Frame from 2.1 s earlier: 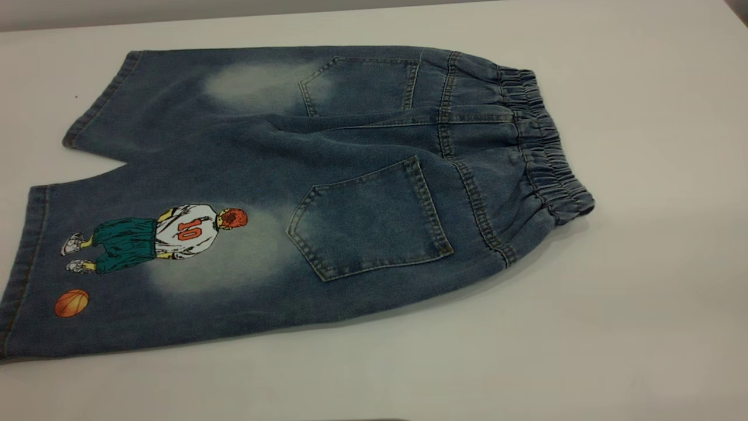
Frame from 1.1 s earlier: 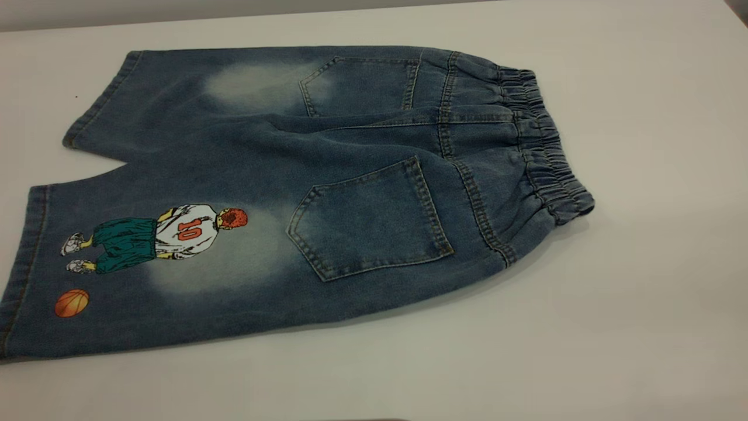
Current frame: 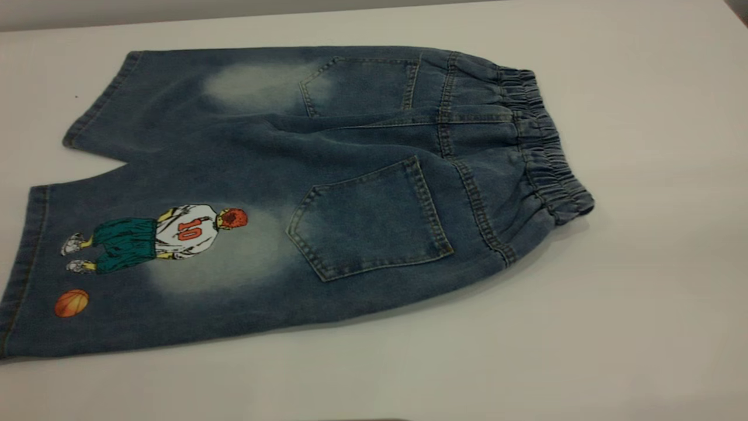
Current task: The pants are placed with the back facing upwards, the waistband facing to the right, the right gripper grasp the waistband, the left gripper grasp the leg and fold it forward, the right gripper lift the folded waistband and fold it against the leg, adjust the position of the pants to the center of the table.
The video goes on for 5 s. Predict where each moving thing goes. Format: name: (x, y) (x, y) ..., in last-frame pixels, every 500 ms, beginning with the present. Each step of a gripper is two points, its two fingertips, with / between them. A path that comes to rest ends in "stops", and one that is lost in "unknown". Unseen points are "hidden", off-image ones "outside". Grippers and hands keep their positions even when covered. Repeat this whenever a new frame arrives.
robot's left gripper: outside outside outside outside outside outside outside outside outside outside/(9, 252) outside/(37, 302)
robot's right gripper: outside outside (668, 63)/(722, 96) (595, 166)/(641, 193) (568, 197)/(609, 222) (556, 187)/(590, 208) (558, 191)/(568, 198) (532, 205)/(564, 229) (543, 208)/(546, 210) stops

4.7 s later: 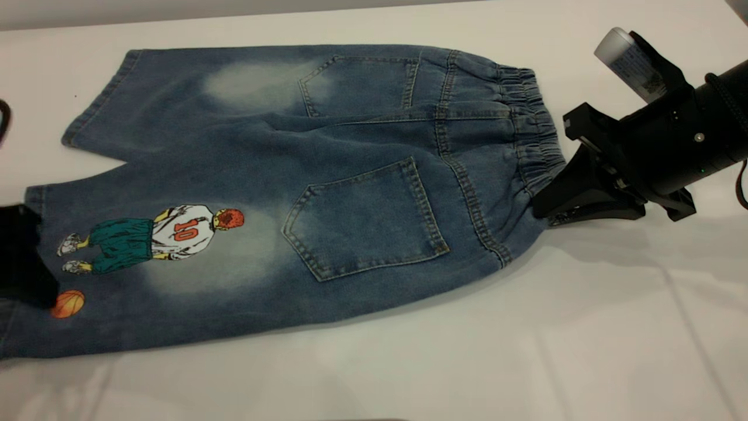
blue denim shorts: (288, 192) (288, 192) (288, 192) (288, 192) (287, 186) (284, 162) (280, 138) (271, 97) (286, 99) (296, 95) (301, 91)
robot's left gripper: outside/(32, 294) outside outside outside/(4, 330) outside/(16, 337) outside outside outside (33, 45)/(38, 43) (113, 26)/(118, 26) (109, 18)/(119, 20)
robot's right gripper: (542, 210)/(545, 212) (544, 215)/(547, 217) (543, 215)/(547, 217) (543, 214)/(547, 217) (542, 213)/(546, 216) (542, 210)/(545, 212) (542, 120)/(545, 122) (551, 61)/(553, 63) (533, 48)/(535, 49) (532, 41)/(535, 43) (512, 7)/(537, 24)

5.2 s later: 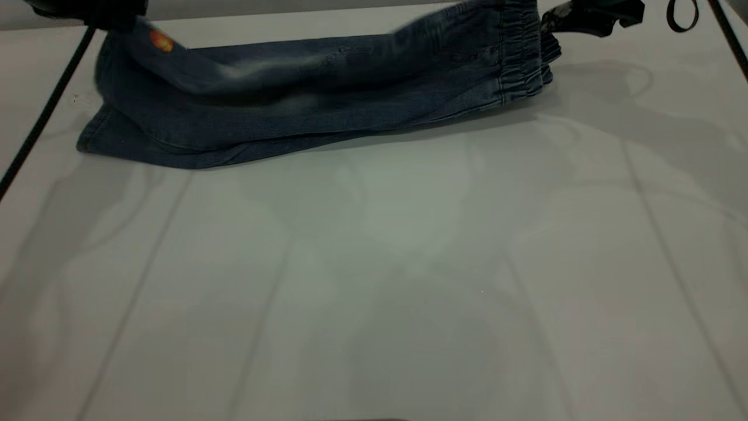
robot's left gripper: (98, 4)/(122, 10) (97, 17)/(136, 31) (110, 16)/(148, 22) (110, 14)/(148, 20) (224, 16)/(259, 25) (311, 77)/(343, 85) (342, 89)/(373, 100) (160, 25)/(197, 34) (183, 103)/(217, 108) (255, 109)/(287, 115) (148, 12)/(183, 26)
robot's right gripper: outside/(539, 15) (538, 1)/(567, 33) (529, 36)/(563, 67) (501, 52)/(532, 84) (499, 67)/(502, 70) outside outside outside outside outside outside

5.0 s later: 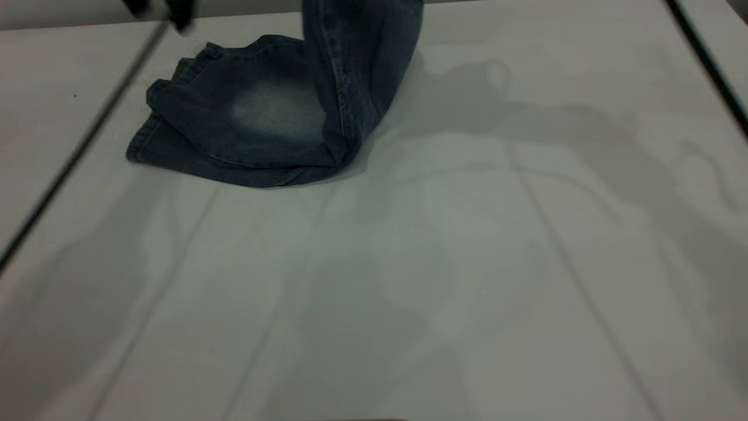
blue denim shorts: (292, 97) (279, 98) (265, 102) (257, 104) (257, 104) (278, 112) (327, 124) stops
robot's left gripper: outside/(169, 11) outside outside outside (231, 87)/(245, 106) (288, 121)/(311, 137) (324, 84)/(352, 100) outside outside outside outside
robot's right gripper: outside outside outside outside/(431, 9) outside/(447, 13) outside/(480, 2) outside outside outside outside outside

